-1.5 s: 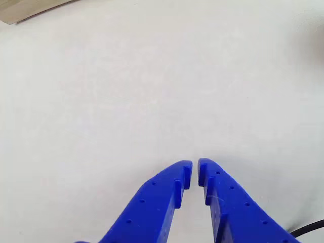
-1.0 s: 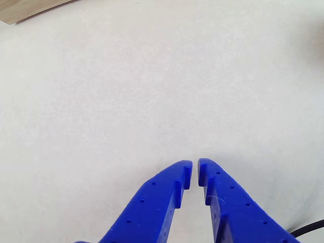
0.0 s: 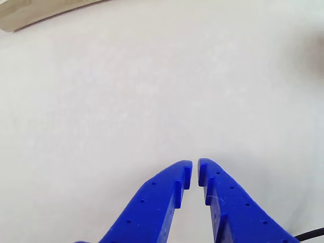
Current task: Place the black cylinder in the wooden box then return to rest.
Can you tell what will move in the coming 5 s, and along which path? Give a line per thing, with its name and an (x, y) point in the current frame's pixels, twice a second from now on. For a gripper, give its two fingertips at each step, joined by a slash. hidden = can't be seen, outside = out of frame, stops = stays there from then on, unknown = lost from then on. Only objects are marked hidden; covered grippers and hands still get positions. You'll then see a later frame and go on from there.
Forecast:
black cylinder: hidden hidden (186, 64) (167, 74) (165, 111) (153, 134) (151, 150) (149, 166) (147, 177) (147, 173) (148, 165)
blue gripper: (190, 162)/(200, 160) (160, 160)/(200, 160) (130, 157)/(200, 160) (91, 157)/(200, 160) (83, 158)/(200, 160) (82, 158)/(200, 160) (81, 158)/(200, 160) (79, 158)/(200, 160) (78, 158)/(200, 160) (78, 158)/(200, 160) (93, 157)/(200, 160)

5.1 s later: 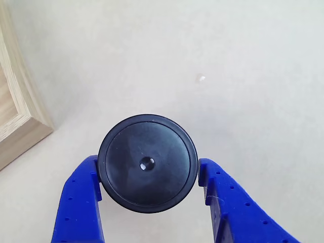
black cylinder: (148, 164) (152, 167) (155, 170) (157, 172) (157, 172) (157, 172) (157, 172) (157, 172) (157, 172) (157, 172) (154, 171)
blue gripper: (96, 157)/(200, 160) (101, 157)/(201, 160) (106, 157)/(202, 160) (109, 156)/(203, 160) (109, 156)/(203, 160) (109, 156)/(203, 160) (109, 156)/(203, 160) (109, 156)/(203, 160) (109, 156)/(203, 160) (109, 156)/(203, 160) (105, 157)/(202, 160)

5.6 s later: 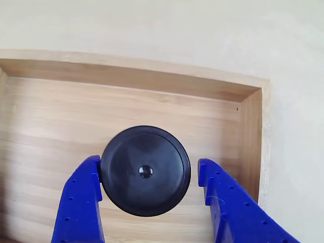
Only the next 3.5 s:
black cylinder: (146, 171) (146, 198) (170, 141) (169, 74) hidden hidden hidden hidden
blue gripper: (97, 157)/(200, 160) (97, 157)/(200, 160) (114, 156)/(200, 160) (161, 159)/(200, 160) (185, 161)/(200, 160) (190, 162)/(200, 160) stops

